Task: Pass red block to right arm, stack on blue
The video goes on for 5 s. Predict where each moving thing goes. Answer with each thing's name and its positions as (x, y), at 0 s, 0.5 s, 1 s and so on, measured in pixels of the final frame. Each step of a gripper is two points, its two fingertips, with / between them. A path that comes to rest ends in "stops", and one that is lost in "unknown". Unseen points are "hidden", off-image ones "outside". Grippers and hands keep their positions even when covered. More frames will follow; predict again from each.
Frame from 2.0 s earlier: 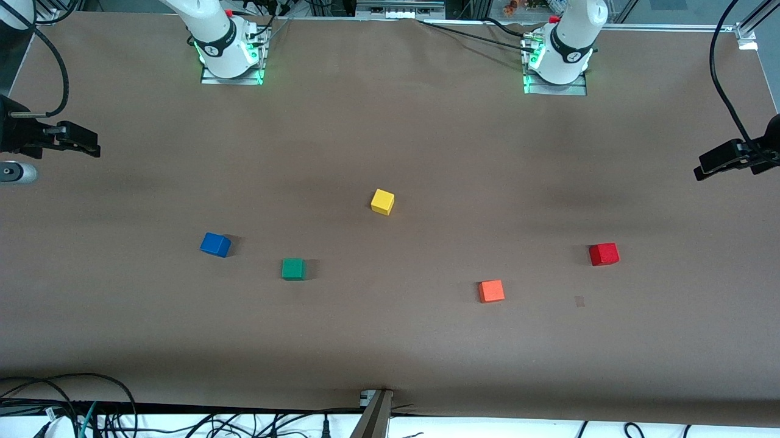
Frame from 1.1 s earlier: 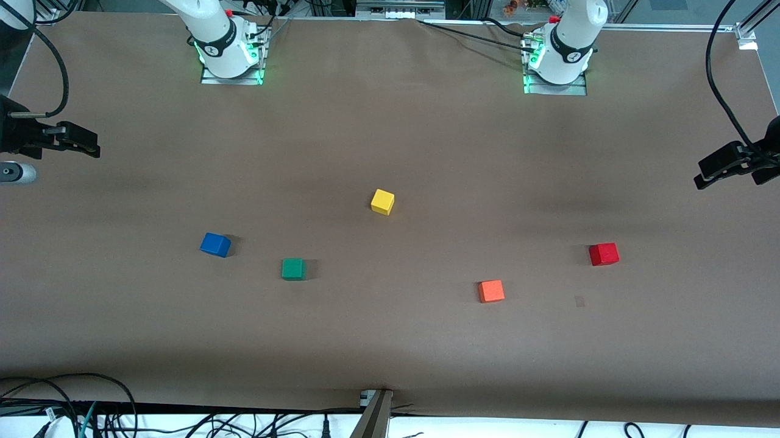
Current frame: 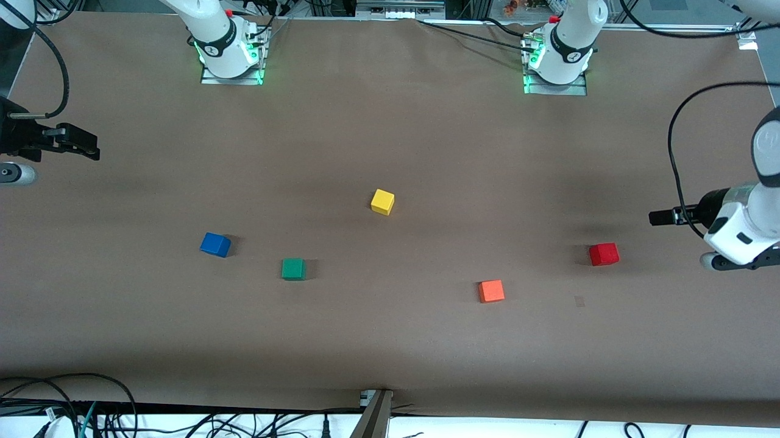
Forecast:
red block: (603, 254) (603, 254) (603, 254) (603, 254) (604, 252) (597, 255) (597, 266) (553, 275) (497, 267) (448, 249) (402, 226)
robot's left gripper: (651, 218)/(693, 213) (616, 247)/(651, 243) (593, 262)/(624, 259) (591, 263)/(617, 262) (595, 261)/(614, 261) (586, 261)/(605, 268) (587, 269)/(602, 282) (546, 274)/(554, 292) (494, 262)/(495, 285) (450, 242)/(447, 268) (401, 215)/(395, 241)
robot's right gripper: (42, 156)/(95, 155) (41, 156)/(95, 155) (42, 157)/(95, 156) (42, 157)/(95, 156) (40, 159)/(93, 158) (43, 158)/(97, 157) (83, 169)/(131, 163) (142, 186)/(174, 180) (219, 203)/(232, 197) (297, 220)/(301, 222) (360, 217)/(369, 227)

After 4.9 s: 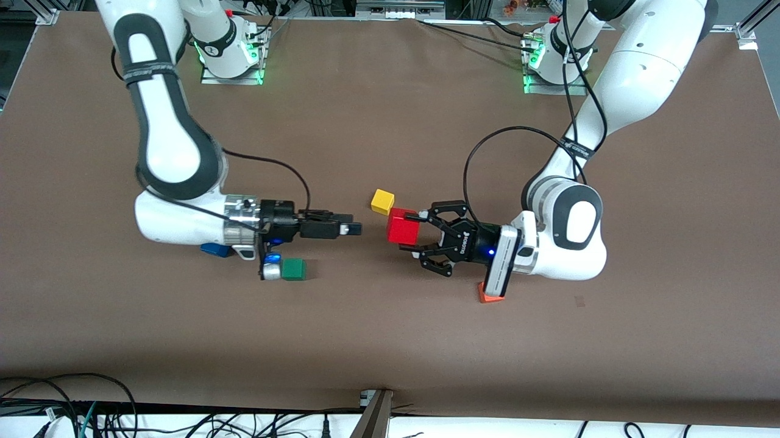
red block: (403, 226) (396, 224) (397, 225) (397, 225) (397, 227) (379, 238) (324, 244) (235, 244) (197, 242) (201, 242) (208, 239)
robot's left gripper: (405, 217)/(400, 243) (398, 215)/(392, 241) (398, 216)/(393, 242) (399, 217)/(394, 243) (400, 219)/(395, 244) (436, 229)/(427, 267) (535, 263)/(535, 298) (627, 258)/(650, 284) (678, 207)/(724, 225) (690, 192)/(739, 208) (676, 176)/(727, 195)
robot's right gripper: (352, 220)/(360, 228) (360, 210)/(368, 223) (378, 207)/(388, 223) (389, 211)/(400, 226) (394, 217)/(400, 228) (378, 227)/(384, 238) (322, 237)/(337, 242) (213, 241)/(235, 241) (182, 238)/(204, 240) (188, 237)/(209, 239) (195, 234)/(215, 236)

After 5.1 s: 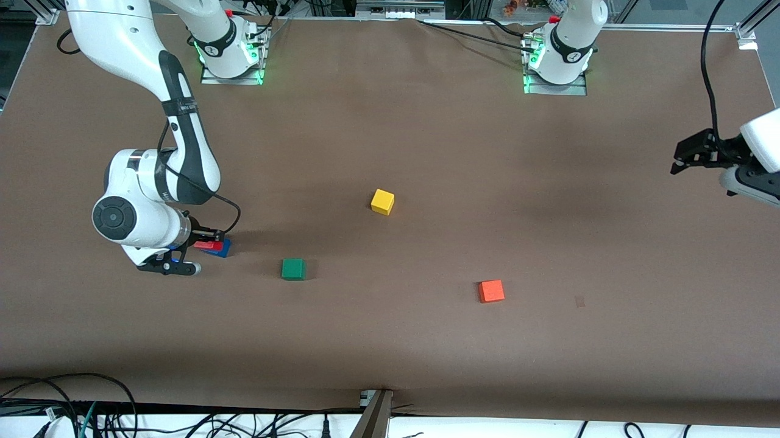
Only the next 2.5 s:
robot's left gripper: (674, 170)/(725, 190) (648, 167)/(700, 180) (645, 176)/(696, 183) (651, 188)/(703, 194) (663, 189)/(718, 196) (654, 174)/(708, 181)
robot's right gripper: (194, 235)/(216, 237) (174, 246)/(210, 248) (139, 223)/(180, 226) (103, 179)/(150, 181) (58, 125)/(107, 127) (59, 119)/(108, 118)

